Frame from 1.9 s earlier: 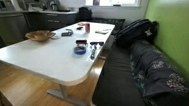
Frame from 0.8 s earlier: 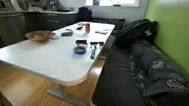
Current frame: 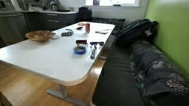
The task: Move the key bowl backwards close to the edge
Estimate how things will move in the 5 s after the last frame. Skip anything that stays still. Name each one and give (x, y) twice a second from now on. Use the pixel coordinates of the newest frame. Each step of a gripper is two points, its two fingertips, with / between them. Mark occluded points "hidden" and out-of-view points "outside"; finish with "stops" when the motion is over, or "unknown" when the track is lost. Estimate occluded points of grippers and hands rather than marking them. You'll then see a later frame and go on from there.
wooden bowl: (40, 36) (40, 36) (40, 36) (40, 36) (40, 36) (40, 36) (40, 36) (40, 36) (41, 34) (42, 32) (43, 30)
gripper: outside (49, 12)/(33, 9) (51, 24)/(37, 18) (58, 36)/(47, 30) (52, 34)/(43, 26) (52, 36)/(45, 28) (52, 37)/(45, 30) (52, 39)/(45, 32) (51, 39)/(47, 34) (50, 37)/(49, 37) (52, 33)/(51, 32)

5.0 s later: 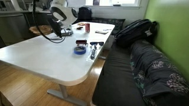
wooden bowl: (43, 30) (60, 27) (68, 27) (71, 27) (80, 26) (95, 23) (95, 25) (96, 27) (97, 29) (97, 31) (98, 32)
gripper: (52, 33)/(51, 32) (66, 28)/(65, 28) (74, 29)/(74, 29) (73, 29)/(73, 29) (81, 30)/(81, 29) (88, 27)/(88, 26) (86, 29)/(87, 28) (88, 29)/(89, 28) (87, 33)/(87, 32) (97, 30)/(97, 29) (91, 35)/(91, 34)

